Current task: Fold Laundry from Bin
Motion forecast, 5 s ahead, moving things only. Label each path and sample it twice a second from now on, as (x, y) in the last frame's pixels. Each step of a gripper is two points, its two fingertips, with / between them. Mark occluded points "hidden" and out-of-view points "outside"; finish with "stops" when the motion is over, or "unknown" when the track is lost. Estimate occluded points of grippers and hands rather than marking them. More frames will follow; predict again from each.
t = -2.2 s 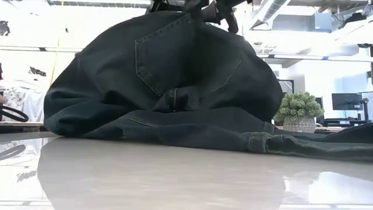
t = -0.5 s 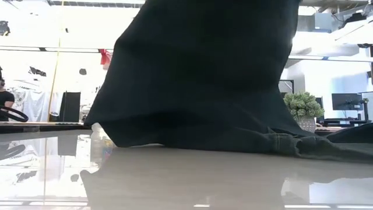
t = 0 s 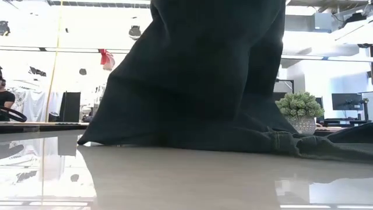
dark blue jeans: (201, 67) (201, 67) (191, 68) (174, 73) (176, 79) (173, 69) (170, 67) (163, 72) (154, 79) stops

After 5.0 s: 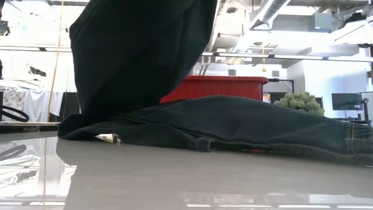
dark blue jeans: (157, 79) (152, 79) (152, 79) (154, 82) (152, 82) (149, 82) (151, 82) (163, 84) (189, 87) (198, 90) (201, 90)

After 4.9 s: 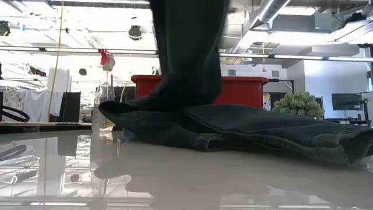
dark blue jeans: (201, 93) (201, 79) (195, 85) (195, 85) (195, 85) (195, 85) (202, 83) (210, 81) (219, 79) (213, 81) (208, 83)
robot's left gripper: outside outside (150, 23)/(151, 22) (150, 23)/(150, 21) (150, 23)/(151, 21) (154, 17)/(153, 16) (161, 7)/(160, 6) (164, 6)/(163, 4) outside outside outside
robot's right gripper: outside outside outside/(281, 20) outside outside (241, 14)/(239, 24) (236, 35)/(232, 44) (237, 26)/(237, 27) outside outside outside

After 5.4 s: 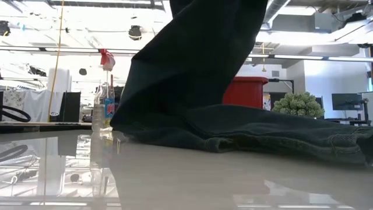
dark blue jeans: (204, 85) (202, 85) (201, 85) (202, 85) (204, 85) (206, 86) (209, 87) (206, 88) (193, 74) (198, 59) (213, 57)
robot's left gripper: outside (166, 35)/(163, 27) (165, 73)/(164, 68) (159, 50)/(159, 50) outside (199, 16)/(196, 10) (195, 59)/(187, 58) (177, 70)/(176, 69) (151, 7)/(151, 7) outside outside

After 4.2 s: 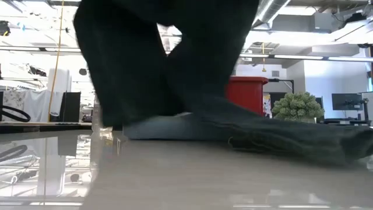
dark blue jeans: (186, 64) (205, 56) (214, 65) (226, 78) (235, 82) (234, 82) (233, 82) (226, 76) (201, 52) (176, 32) (186, 36)

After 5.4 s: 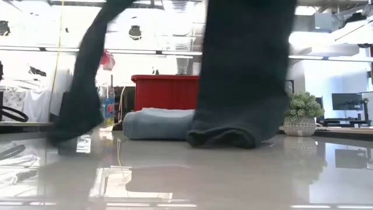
dark blue jeans: (213, 32) (225, 37) (244, 57) (262, 58) (269, 63) (277, 73) (233, 79) (219, 96) (262, 93) (299, 57) (309, 52)

